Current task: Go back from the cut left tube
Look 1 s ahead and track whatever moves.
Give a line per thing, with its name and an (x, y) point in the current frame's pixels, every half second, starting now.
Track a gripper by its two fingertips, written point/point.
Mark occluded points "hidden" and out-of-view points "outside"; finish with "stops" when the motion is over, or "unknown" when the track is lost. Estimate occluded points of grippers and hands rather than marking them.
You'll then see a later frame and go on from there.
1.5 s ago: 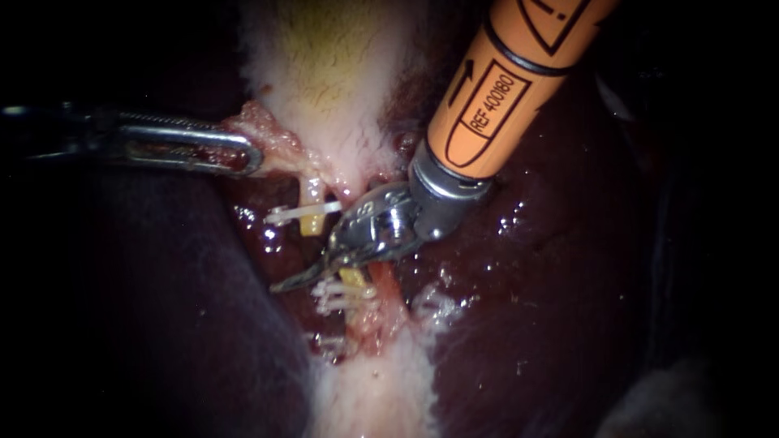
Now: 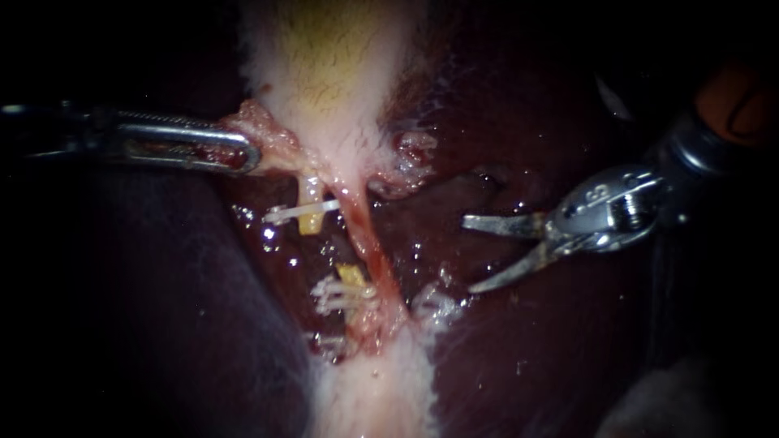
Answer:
gallbladder with clipped duct: (331, 95) (334, 95) (347, 97)
left gripper: (259, 157)/(252, 147) (264, 157)/(257, 147) (299, 159)/(292, 149)
right gripper: (464, 221)/(470, 290) (477, 217)/(482, 287) (480, 218)/(483, 287)

